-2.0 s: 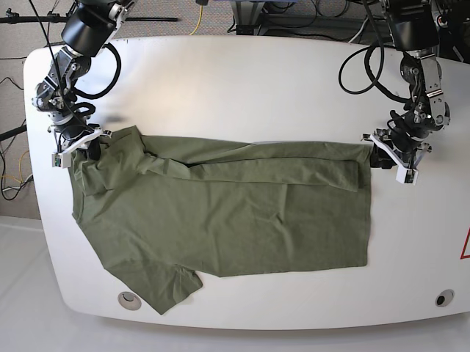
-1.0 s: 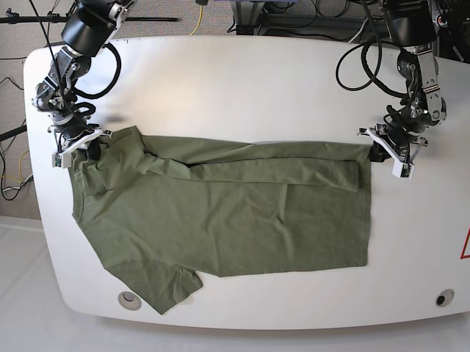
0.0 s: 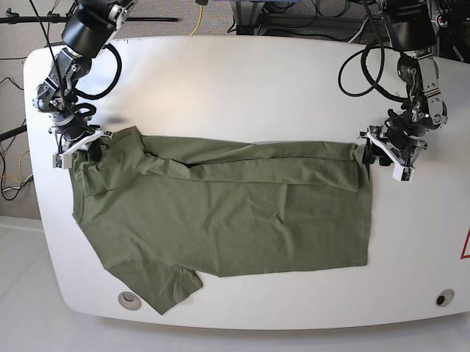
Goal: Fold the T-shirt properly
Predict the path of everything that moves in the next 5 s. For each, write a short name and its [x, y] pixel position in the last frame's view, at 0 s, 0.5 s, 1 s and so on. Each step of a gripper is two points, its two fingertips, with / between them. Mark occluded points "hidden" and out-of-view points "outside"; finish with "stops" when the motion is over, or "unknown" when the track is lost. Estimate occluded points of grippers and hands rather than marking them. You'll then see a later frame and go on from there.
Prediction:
robot's left gripper: [380, 169]/[368, 167] [376, 171]/[366, 170] [379, 162]/[369, 160] [377, 175]/[361, 174] [378, 172]/[364, 171] [382, 171]/[363, 169] [381, 169]/[365, 167] [372, 166]/[371, 166] [378, 167]/[367, 165] [384, 165]/[364, 163] [382, 162]/[363, 159]

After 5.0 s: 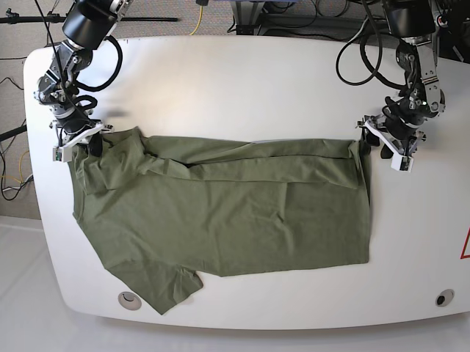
robot's left gripper: [382, 162]/[363, 159] [380, 165]/[361, 162] [380, 170]/[361, 167] [375, 168]/[364, 167] [373, 165]/[363, 164] [367, 164]/[365, 163] [369, 162]/[363, 161] [370, 162]/[360, 160] [366, 158]/[365, 158] [370, 163]/[363, 161] [373, 147]/[357, 143]
robot's right gripper: [98, 155]/[97, 155] [99, 157]/[97, 157] [98, 158]/[97, 158] [99, 158]/[98, 158] [99, 158]/[98, 158] [99, 158]/[98, 158] [98, 158]/[97, 158] [98, 158]/[97, 158] [98, 154]/[97, 154] [99, 154]/[96, 154] [101, 134]/[100, 134]

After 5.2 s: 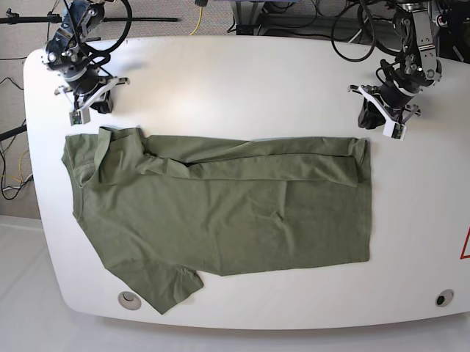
robot's left gripper: [367, 131]/[365, 131] [372, 130]/[370, 129] [379, 135]/[362, 130] [373, 134]/[366, 132] [374, 136]/[371, 135] [371, 137]/[367, 136] [372, 137]/[368, 136] [372, 139]/[367, 138] [371, 140]/[366, 139] [373, 146]/[369, 145] [374, 154]/[370, 153]
robot's right gripper: [109, 115]/[108, 115] [99, 120]/[97, 120] [99, 122]/[97, 122] [99, 123]/[98, 123] [101, 130]/[100, 130] [86, 138]/[73, 137] [70, 136]/[45, 125] [81, 130]/[72, 127] [87, 137]/[77, 132] [85, 142]/[77, 138] [80, 143]/[73, 140]

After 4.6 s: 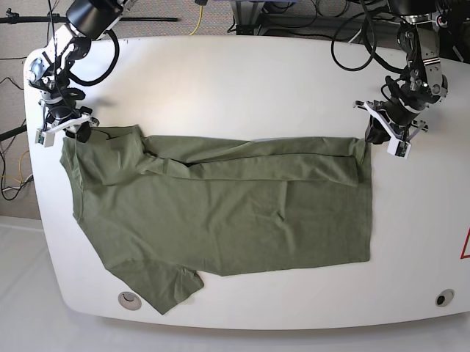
robot's left gripper: [374, 148]/[370, 147] [373, 152]/[371, 152] [372, 148]/[370, 147] [375, 146]/[367, 144] [374, 146]/[368, 144] [375, 147]/[368, 145] [370, 144]/[369, 144] [370, 144]/[370, 144] [378, 145]/[364, 141] [384, 145]/[370, 142] [383, 150]/[372, 147]
robot's right gripper: [85, 142]/[77, 139] [82, 143]/[75, 141] [87, 145]/[80, 142] [88, 144]/[81, 141] [91, 143]/[83, 141] [91, 142]/[84, 140] [88, 141]/[87, 141] stops

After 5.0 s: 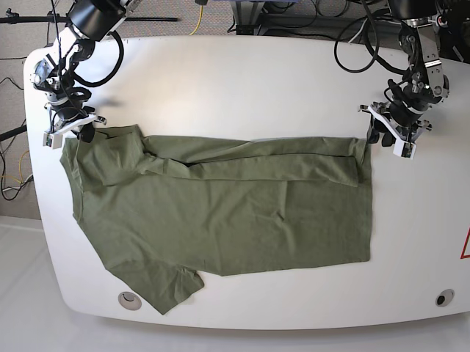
robot's left gripper: [383, 150]/[372, 147] [384, 152]/[362, 148] [381, 163]/[360, 160] [377, 164]/[361, 161] [379, 161]/[360, 158] [371, 164]/[369, 163] [376, 167]/[358, 164] [378, 169]/[355, 167] [388, 154]/[386, 153] [381, 160]/[381, 160] [382, 146]/[381, 146]
robot's right gripper: [89, 142]/[89, 141] [90, 142]/[89, 142] [90, 142]/[89, 141] [90, 141]/[89, 141] [90, 141]/[89, 141] [90, 140]/[89, 140] [90, 140]/[89, 140] [90, 140]/[89, 140] [89, 138]/[88, 138] [89, 139]/[88, 139] [88, 132]/[88, 131]

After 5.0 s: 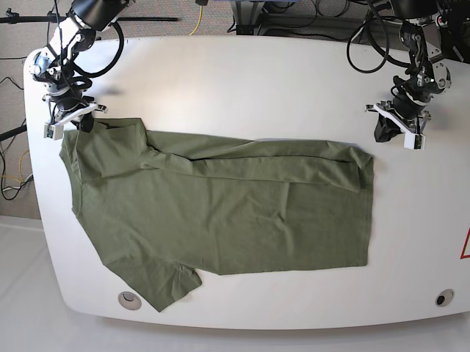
robot's left gripper: [382, 146]/[381, 146] [390, 146]/[376, 145] [383, 152]/[381, 152] [383, 154]/[376, 154] [386, 157]/[372, 157] [382, 158]/[372, 157] [386, 160]/[362, 157] [382, 159]/[365, 157] [387, 160]/[363, 158] [385, 169]/[361, 168] [378, 169]/[367, 169]
robot's right gripper: [88, 132]/[88, 131] [88, 135]/[88, 135] [89, 140]/[89, 139] stops

